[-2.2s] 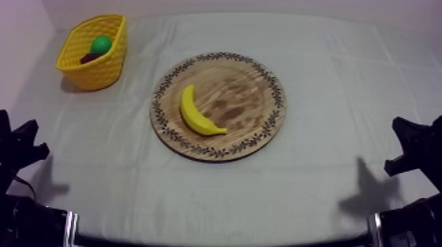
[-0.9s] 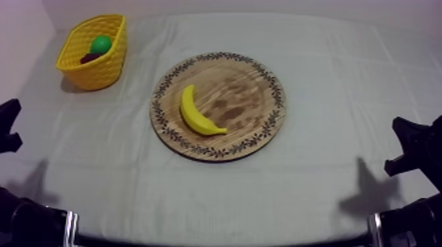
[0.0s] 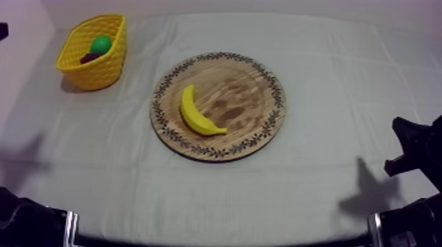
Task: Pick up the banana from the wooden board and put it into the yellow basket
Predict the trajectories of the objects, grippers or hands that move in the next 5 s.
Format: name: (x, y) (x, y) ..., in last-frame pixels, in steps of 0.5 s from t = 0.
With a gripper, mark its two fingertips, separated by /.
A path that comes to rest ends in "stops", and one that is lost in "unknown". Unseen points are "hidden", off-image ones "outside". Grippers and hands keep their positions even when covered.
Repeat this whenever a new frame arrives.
robot's left gripper: (4, 35)/(4, 35) (24, 5)/(24, 5) (60, 4)/(60, 4) (101, 27)/(101, 27) (133, 38)/(133, 38) (149, 62)/(149, 62) (147, 67)/(151, 68) (130, 77)/(167, 78) (136, 88)/(177, 91) (157, 97)/(197, 100) (167, 105)/(205, 109)

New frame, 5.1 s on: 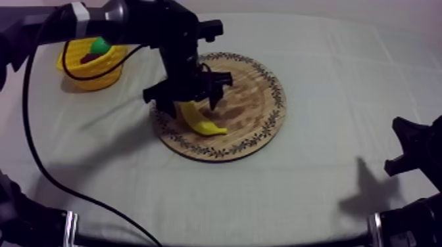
yellow banana: (197, 116) (197, 116) (197, 116) (194, 118) (192, 117) (177, 99) (132, 77) (73, 50) (52, 19) (64, 20) (75, 22)
robot's left gripper: (167, 105)/(205, 109) (167, 110)/(202, 114) (169, 108)/(202, 112) (172, 112)/(193, 114) (172, 111)/(189, 114) (164, 92)/(183, 94) (117, 72)/(135, 71) (58, 48)/(76, 45) (37, 14)/(53, 9) outside (61, 10)/(75, 8)

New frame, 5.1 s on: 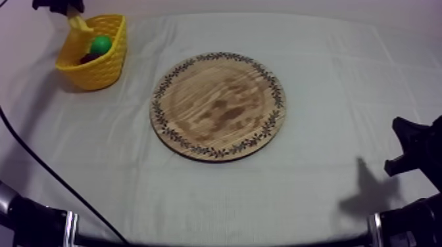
yellow banana: (77, 22) (81, 34) (82, 48) (83, 57) stops
purple grapes: (91, 60) (91, 60) (95, 58) (99, 56) stops
robot's left gripper: (64, 14)/(78, 12) (72, 30)/(85, 29) (63, 35)/(87, 33) (57, 28)/(80, 24) (48, 15)/(53, 14) (26, 24)/(27, 24) (11, 49)/(12, 49) (10, 89)/(10, 89) (19, 117)/(19, 117) (26, 131)/(26, 131) (26, 130)/(26, 130)

